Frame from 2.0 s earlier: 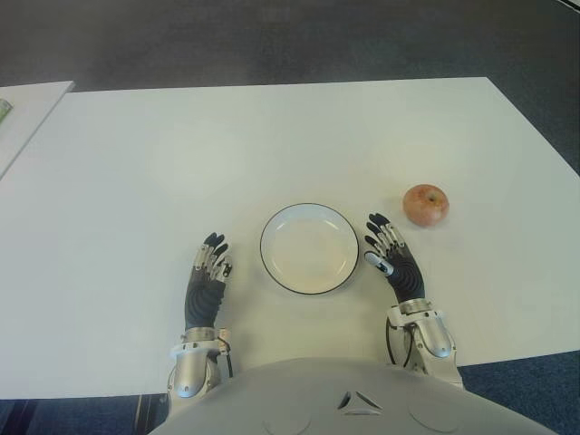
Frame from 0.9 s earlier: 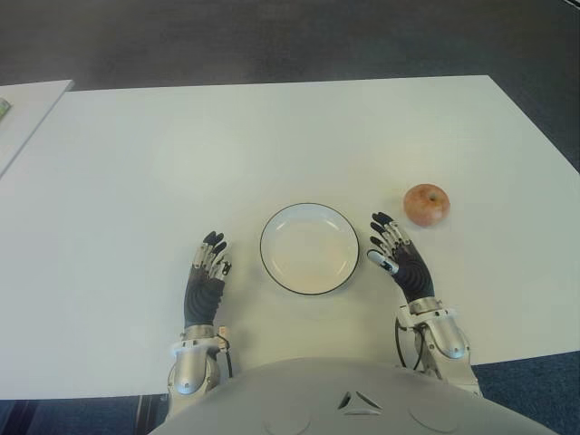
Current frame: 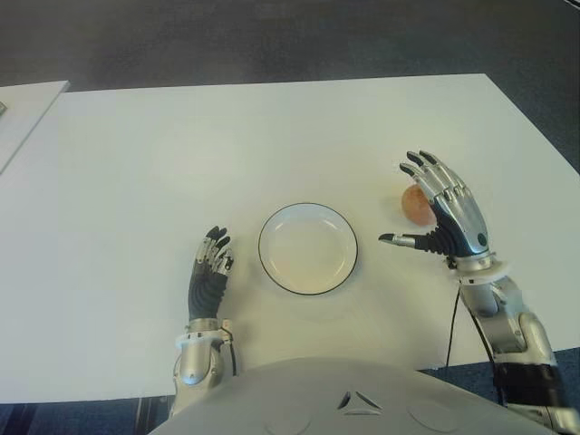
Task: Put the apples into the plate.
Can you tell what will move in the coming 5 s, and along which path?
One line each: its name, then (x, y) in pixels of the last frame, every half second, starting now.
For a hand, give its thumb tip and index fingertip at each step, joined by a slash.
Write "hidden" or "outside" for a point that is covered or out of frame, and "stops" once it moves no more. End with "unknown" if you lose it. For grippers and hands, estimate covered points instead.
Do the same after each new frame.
hand on the right: (378, 238)/(400, 166) (386, 221)/(406, 154) (411, 198)/(432, 147) (410, 204)/(430, 156) (409, 208)/(429, 162) (407, 210)/(427, 166) (403, 213)/(424, 170) (401, 214)/(421, 172) (400, 216)/(418, 179) stops

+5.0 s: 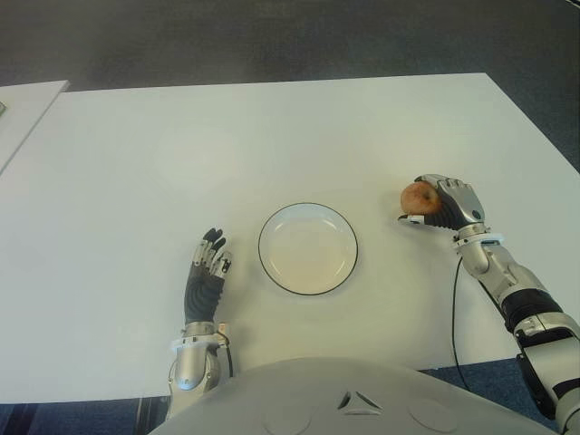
red apple: (422, 202) (415, 199) (391, 187) (352, 200) (325, 215) (298, 231) (299, 237) (304, 242) (309, 241) (313, 245) (303, 256)
hand on the right: (398, 217)/(414, 180) (391, 217)/(406, 177) (369, 212)/(380, 164) (335, 228)/(338, 177) (313, 246)/(309, 194) (291, 265)/(279, 211) (292, 271)/(280, 218) (297, 276)/(285, 223) (302, 276)/(290, 221) (305, 281)/(294, 224) (302, 279)/(287, 217)

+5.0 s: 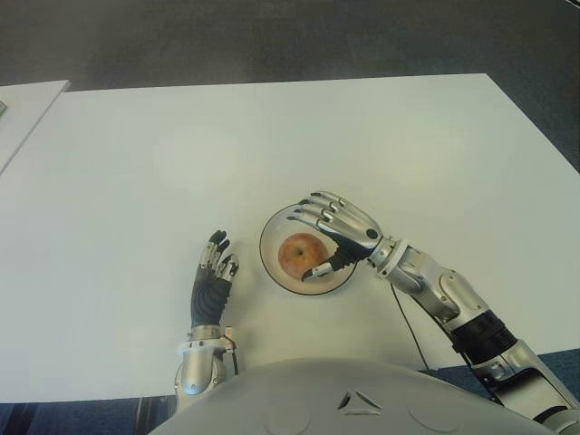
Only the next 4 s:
hand on the left: (235, 256)/(226, 232) (235, 256)/(226, 232) (235, 256)/(226, 232) (233, 257)/(225, 233) (230, 258)/(223, 234) (225, 259)/(218, 235) stops
hand on the right: (302, 279)/(287, 217) (303, 276)/(285, 208) (318, 253)/(313, 188) (359, 229)/(361, 188) (401, 221)/(393, 194) (403, 229)/(405, 208) (396, 236)/(402, 210) (390, 242)/(395, 210) (384, 248)/(389, 209)

